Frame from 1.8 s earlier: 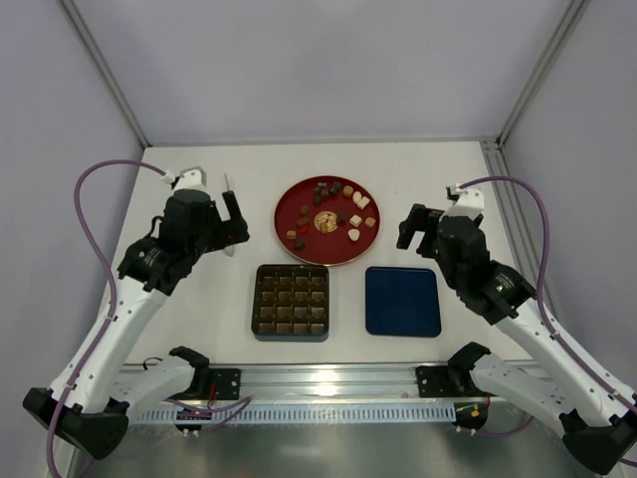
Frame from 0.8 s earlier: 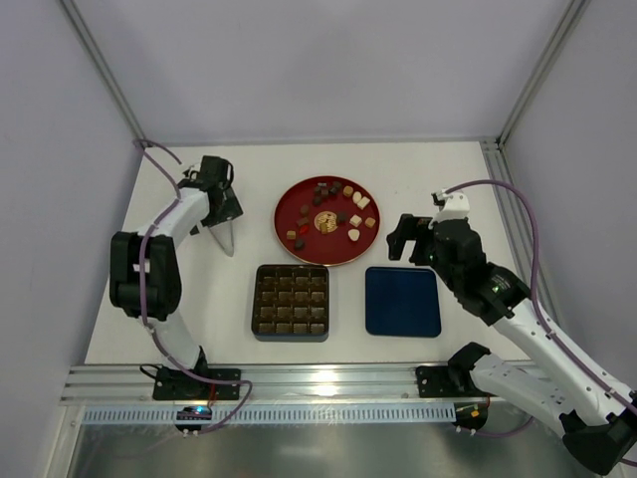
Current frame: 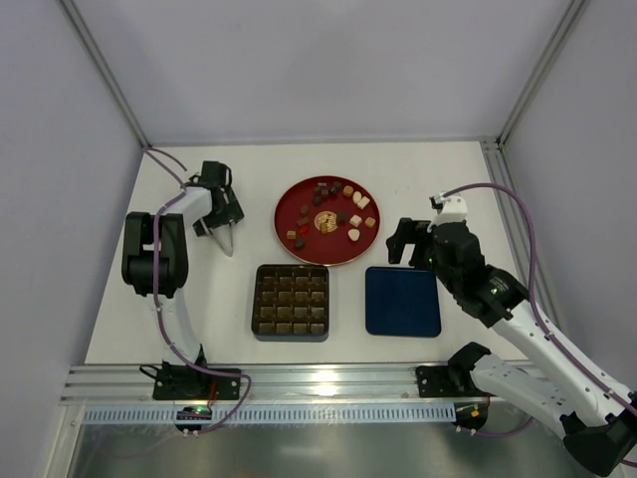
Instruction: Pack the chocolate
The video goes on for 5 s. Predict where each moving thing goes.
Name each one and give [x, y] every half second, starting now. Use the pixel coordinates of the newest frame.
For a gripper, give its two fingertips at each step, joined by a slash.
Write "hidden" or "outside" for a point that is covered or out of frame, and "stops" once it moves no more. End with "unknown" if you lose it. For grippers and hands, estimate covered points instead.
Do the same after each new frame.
metal tongs: [219, 213] [218, 214] [213, 202] [211, 194] [242, 200] [282, 211] [292, 222] [290, 226] [290, 234] stops
robot's left gripper: [208, 234]/[234, 222] [215, 231]/[228, 225] [211, 222]/[224, 216] [209, 215]/[222, 209] [231, 208]/[245, 205] [268, 219]/[283, 219] [281, 228]/[295, 229] [279, 233]/[293, 234] [280, 239]/[292, 240] [281, 244]/[292, 246] [284, 243]/[295, 244]
robot's right gripper: [389, 240]/[425, 240] [387, 242]/[424, 242] [387, 242]/[423, 242] [386, 244]/[422, 244] [385, 244]/[421, 244] [385, 245]/[421, 245] [387, 247]/[423, 248] [387, 248]/[423, 249] [388, 250]/[423, 251] stops

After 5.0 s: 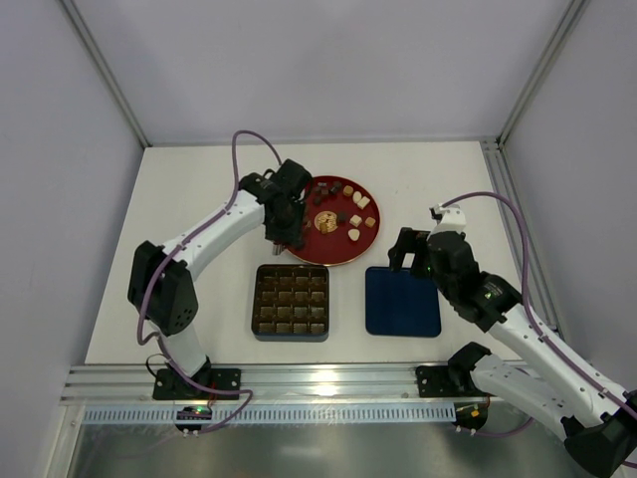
metal tongs: [292, 235] [294, 232] [294, 229] [296, 228] [304, 229] [310, 231] [311, 234] [310, 232] [306, 227] [294, 228] [275, 243]
ridged caramel chocolate: [323, 228] [323, 228] [323, 228] [323, 228] [323, 228] [323, 228] [323, 228] [322, 226] [318, 221] [308, 217] [291, 228]
small red candy: [305, 230] [305, 230] [330, 213] [345, 203] stops
robot's left gripper: [284, 243]/[295, 244] [287, 240]/[295, 242] [289, 236]/[296, 237] [288, 236]/[297, 237] [297, 232]/[310, 234] [302, 237]/[314, 239] [302, 239]/[312, 240] [301, 238]/[309, 240] [301, 232]/[308, 233] [291, 227]/[298, 229] [267, 245]/[275, 246]

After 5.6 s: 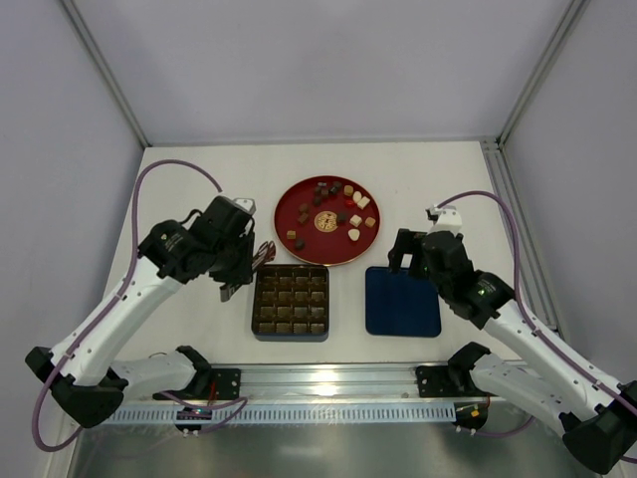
metal tongs: [249, 270] [244, 287] [247, 286] [247, 287] [247, 287] [259, 264] [279, 243] stops
ridged caramel chocolate: [268, 251] [262, 269] [265, 268] [265, 271] [268, 276] stops
robot's left gripper: [243, 277]/[251, 278] [238, 293]/[246, 294] [241, 293]/[249, 294] [240, 294]/[250, 295] [238, 295]/[250, 296] [249, 269]/[261, 270] [269, 245]/[283, 248] [272, 241]/[285, 243] [274, 241]/[287, 243] [272, 245]/[284, 247] [274, 245]/[283, 247]

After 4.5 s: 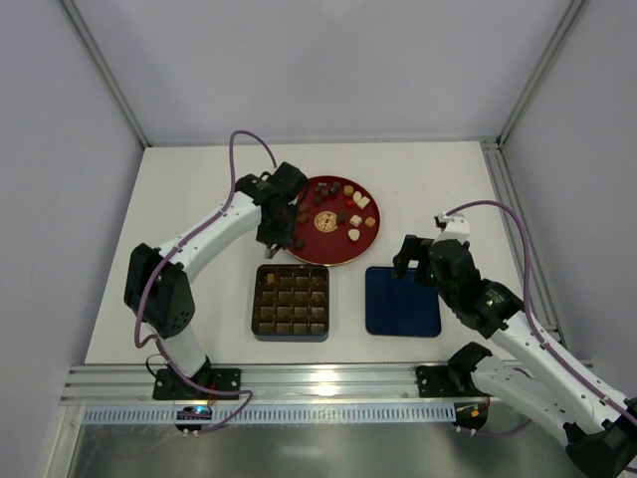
metal tongs: [281, 241] [281, 241] [287, 230] [287, 230] [285, 234] [283, 237] [282, 239] [282, 239] [283, 232] [280, 229] [266, 244]
robot's left gripper: [273, 245]/[284, 247] [274, 245]/[283, 247] [280, 235]/[288, 237] [279, 235]/[289, 237] [278, 236]/[289, 238] [275, 241]/[286, 244] [273, 244]/[285, 247] [275, 245]/[284, 247] [277, 237]/[285, 239] [274, 235]/[281, 237] [260, 250]/[268, 251]

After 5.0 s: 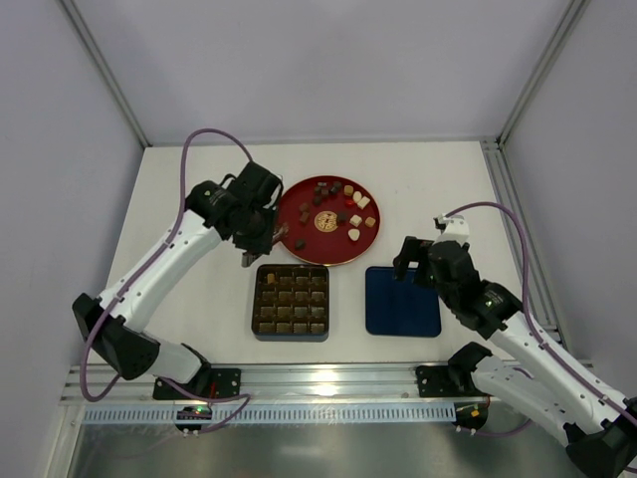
metal tongs: [266, 245] [256, 265] [258, 279] [260, 285] [263, 283] [266, 274] [284, 243] [292, 220] [295, 221] stops
square caramel chocolate: [283, 231] [277, 250] [280, 265] [282, 274] stops
robot's left gripper: [260, 250]/[268, 251] [249, 271]/[257, 273] [251, 285]/[259, 287] [253, 290]/[262, 293] [254, 289]/[265, 292] [256, 281]/[267, 284] [277, 246]/[289, 249] [281, 228]/[292, 231] [285, 227]/[296, 230] stops

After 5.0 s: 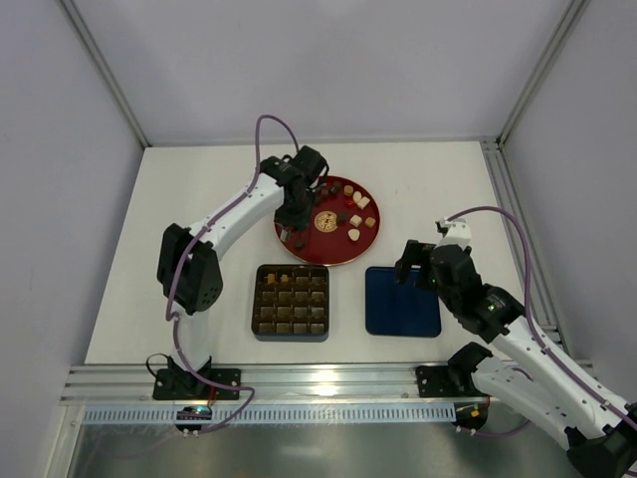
metal tongs: [296, 225] [296, 225] [293, 222] [288, 227] [283, 247] [280, 268] [278, 279] [278, 283] [279, 283] [281, 275] [293, 240]
brown rectangular chocolate: hidden hidden hidden [302, 220] [299, 236] [300, 254] [299, 265] [299, 270] [302, 278] stops
robot's left gripper: [290, 228]/[299, 231] [290, 228]/[298, 230] [288, 226]/[295, 228] [282, 232]/[289, 233] [278, 248]/[286, 250] [275, 271]/[283, 274] [274, 286]/[281, 288] [272, 288]/[280, 291] [272, 287]/[282, 290] [274, 281]/[285, 285] [282, 246]/[295, 249]

